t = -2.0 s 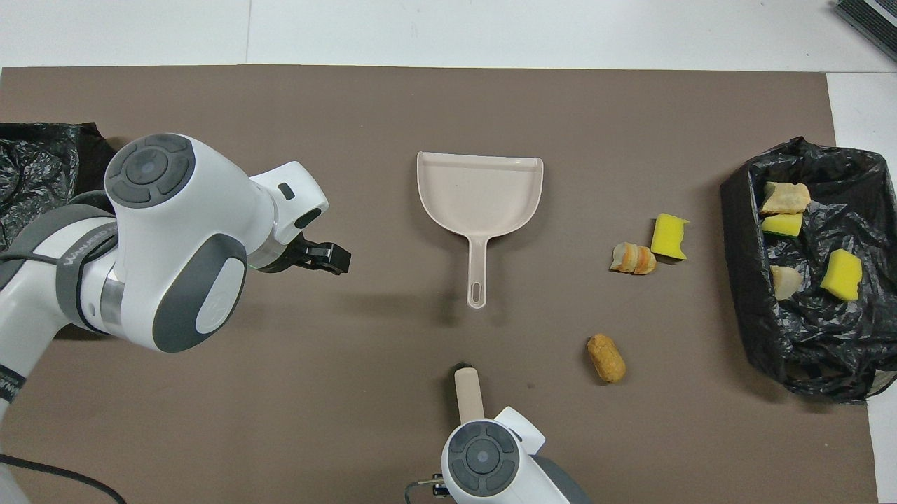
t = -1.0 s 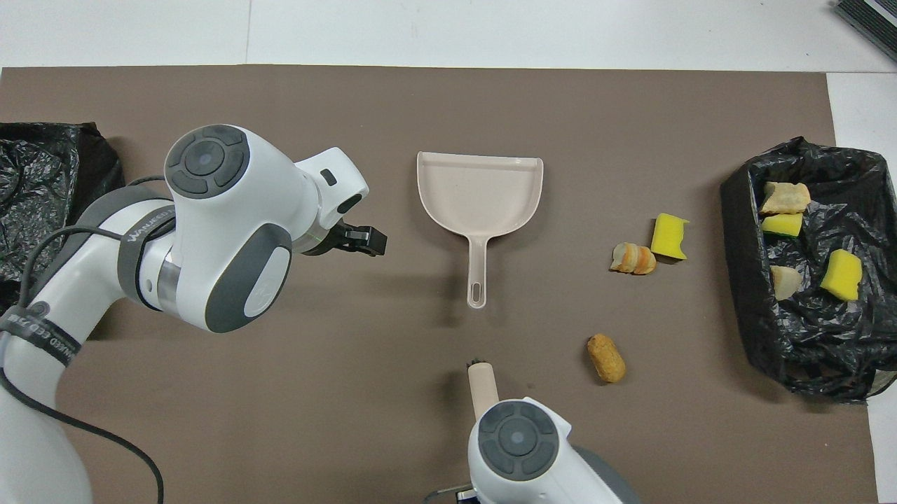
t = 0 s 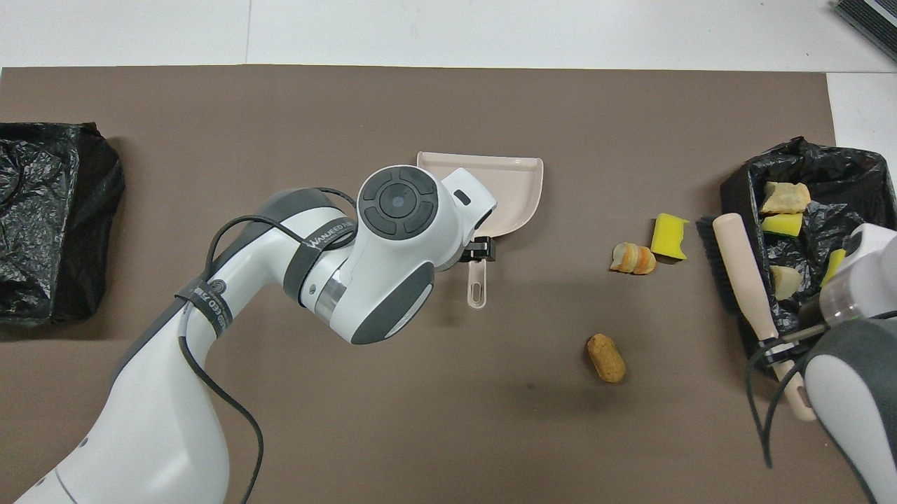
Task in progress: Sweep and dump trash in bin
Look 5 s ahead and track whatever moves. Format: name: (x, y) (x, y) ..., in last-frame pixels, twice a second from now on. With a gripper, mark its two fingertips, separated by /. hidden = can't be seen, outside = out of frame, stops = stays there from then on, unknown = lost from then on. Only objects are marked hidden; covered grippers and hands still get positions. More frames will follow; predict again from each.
beige dustpan: (479, 210) (479, 210) (474, 209) (428, 199) (429, 219) (416, 215) (404, 246) (401, 268) (416, 283) (443, 288) (449, 287)
beige hand brush with black bristles: (758, 307) (796, 267) (768, 252) (745, 255) (725, 259) (698, 268) (659, 280) (632, 289) (614, 296) (570, 311) (518, 325)
orange-striped bread piece: (632, 259) (632, 259) (632, 259) (632, 259) (632, 259) (630, 259) (602, 264) (577, 270) (560, 274) (520, 280) (471, 278)
yellow sponge piece: (670, 237) (670, 237) (670, 237) (670, 237) (670, 237) (660, 246) (630, 254) (605, 261) (589, 267) (549, 280) (492, 296)
robot's left gripper: (474, 253)/(420, 253) (497, 272)/(450, 272) (482, 270)/(464, 270) (440, 261)/(421, 262) (400, 277)/(382, 271) (362, 259)/(347, 251) (335, 289)/(325, 275) (326, 308)/(318, 292) (332, 301)/(329, 283) (370, 315)/(365, 298) (379, 313)/(374, 296)
robot's right gripper: (783, 354)/(766, 359) (829, 305)/(812, 313) (792, 285)/(776, 290) (769, 283)/(754, 289) (751, 289)/(736, 295) (726, 298)/(712, 304) (685, 311)/(671, 316) (650, 325)/(636, 329) (646, 327)/(632, 331) (586, 350)/(572, 352) (531, 367)/(517, 369)

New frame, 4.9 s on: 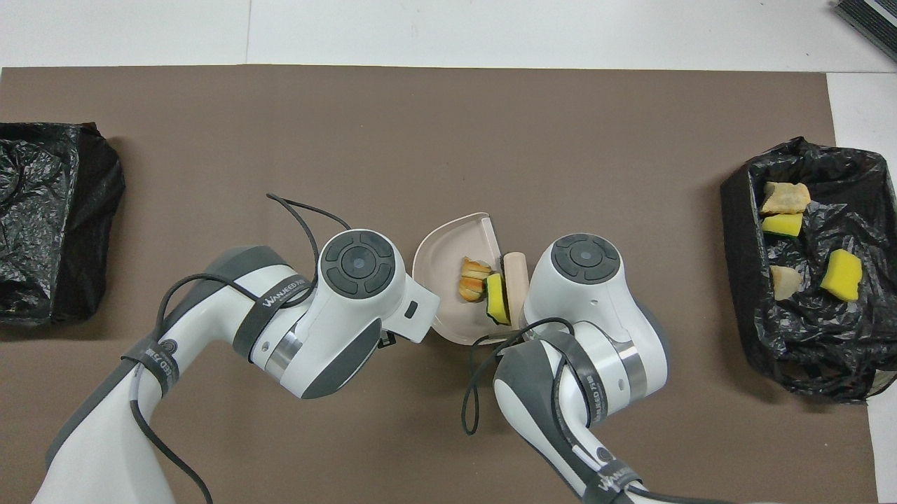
beige dustpan: (448, 287) (453, 287) (461, 291) (460, 296) (445, 301) (432, 307) (428, 311) (426, 314) (431, 322) (434, 326) (428, 308)
beige hand brush with black bristles: (520, 328) (502, 311) (572, 321) (636, 346) (669, 384) (657, 398) (625, 396) (582, 386) (522, 363) (464, 346) (474, 335)
orange-striped bread piece: (474, 280) (456, 268) (458, 273) (455, 278) (439, 283) (423, 290) (419, 294) (419, 297) (424, 303) (429, 298) (422, 285)
yellow sponge piece: (498, 297) (458, 293) (457, 309) (452, 321) (439, 326) (428, 333) (426, 337) (425, 341) (427, 347) (426, 347) (418, 332)
golden-brown nugget: hidden hidden hidden (605, 357) (605, 357) (602, 356) (593, 355) (561, 346) (493, 327) (440, 323) (442, 320)
robot's left gripper: (378, 314)/(373, 297) (378, 308)/(375, 290) (386, 308)/(383, 291) (380, 316)/(377, 298) (356, 319)/(351, 301) (352, 337)/(346, 319) (350, 341)/(345, 323) (345, 344)/(340, 326) (349, 343)/(346, 325) (354, 328)/(354, 311) (349, 316)/(349, 299)
robot's right gripper: (539, 368)/(524, 369) (512, 353)/(497, 353) (569, 356)/(552, 354) (657, 381)/(640, 381) (687, 430)/(671, 431) (682, 446)/(666, 447) (636, 450)/(620, 448) (590, 437)/(576, 434) (529, 412)/(515, 411) (470, 386)/(456, 385) (470, 383)/(454, 381)

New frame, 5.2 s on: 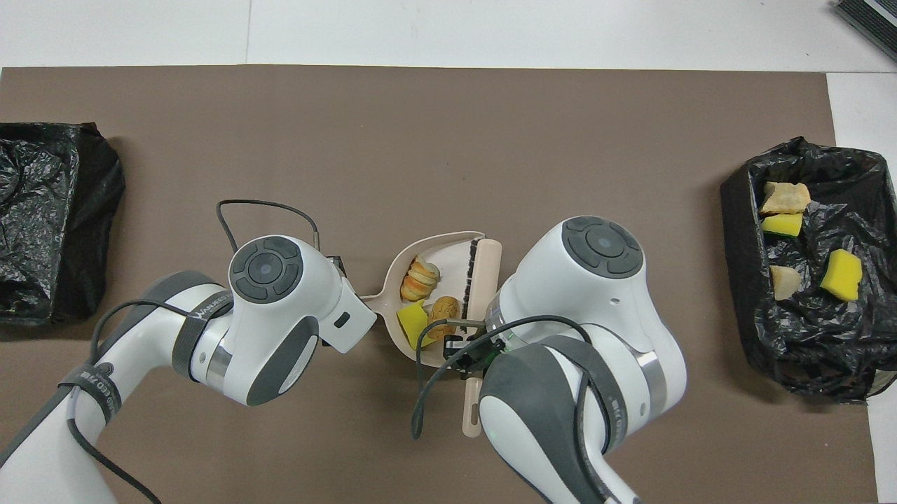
beige dustpan: (425, 300) (406, 286) (357, 252) (263, 211) (183, 185) (136, 188) (94, 197) (50, 207) (9, 214) (2, 203) (1, 182)
beige hand brush with black bristles: (478, 330) (538, 313) (551, 329) hidden (476, 451) stops
orange-striped bread piece: (419, 279) (396, 265) (345, 232) (251, 196) (170, 172) (125, 176) (88, 185) (49, 192) (6, 185) hidden hidden
yellow sponge piece: (415, 325) (394, 312) (343, 283) (254, 245) (177, 220) (130, 224) (90, 234) (48, 244) (7, 251) hidden hidden
golden-brown nugget: (443, 318) (424, 304) (372, 272) (277, 228) (199, 200) (168, 206) (126, 216) (70, 224) (15, 229) (0, 237) hidden
robot's left gripper: (344, 311)/(343, 294) (319, 304)/(319, 286) (251, 271)/(251, 251) (159, 236)/(158, 217) (54, 220)/(50, 201) (17, 225)/(13, 205) outside outside outside outside outside
robot's right gripper: (480, 376)/(464, 374) (549, 354)/(533, 352) (554, 371)/(538, 368) (497, 446)/(481, 445) (489, 496)/(474, 496) outside (501, 484)/(444, 484) (575, 401)/(510, 402) (720, 308)/(649, 311) (786, 293)/(714, 293) (817, 284)/(742, 280)

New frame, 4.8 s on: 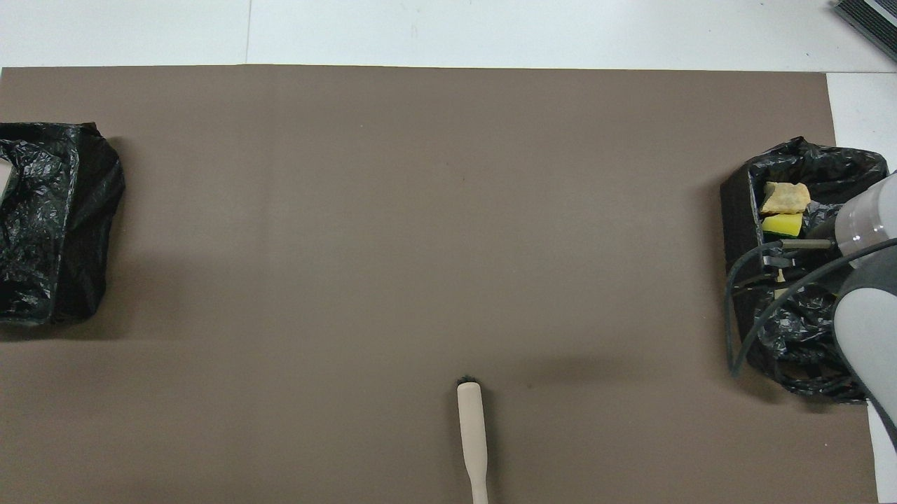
beige dustpan: (1, 182) hidden hidden (70, 213) (155, 230) (292, 249) (375, 233) (434, 225) (457, 245) (450, 253) (450, 253)
orange-striped bread piece: hidden (21, 186) (34, 196) hidden hidden hidden (41, 200) stops
golden-brown nugget: hidden (7, 224) (3, 204) hidden hidden (1, 195) stops
robot's left gripper: outside outside outside outside (25, 202)/(34, 181) (218, 238)/(222, 220) (288, 248)/(285, 231) (375, 286)/(363, 274) (442, 330)/(424, 325) (454, 327)/(433, 326) (443, 298)/(386, 299)
robot's right gripper: (806, 290)/(733, 287) (841, 268)/(762, 263) (857, 239)/(775, 234) (856, 223)/(774, 218) (842, 218)/(765, 212) (826, 255)/(750, 250) (827, 276)/(751, 272) stops

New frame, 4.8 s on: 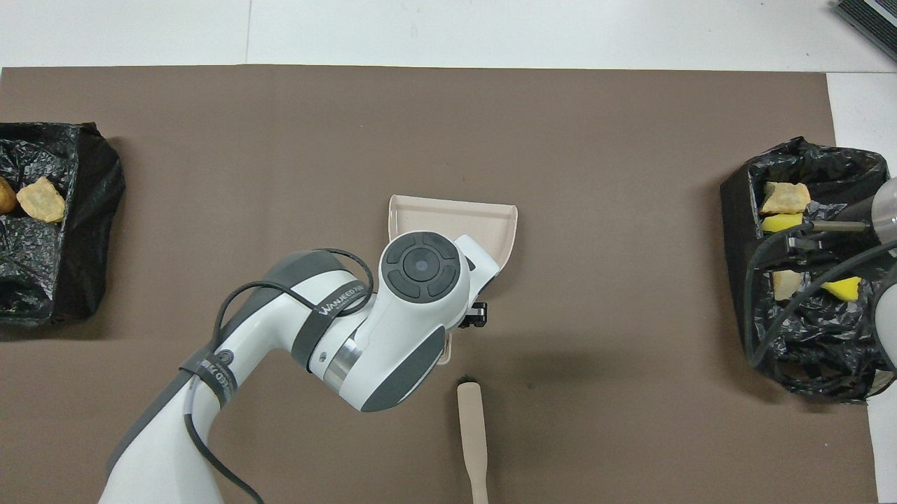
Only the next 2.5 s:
robot's left gripper: (459, 317)/(412, 316) (394, 272)/(334, 270) (251, 236)/(188, 223) (182, 235)/(111, 220) (151, 238)/(75, 224) (139, 249)/(60, 234)

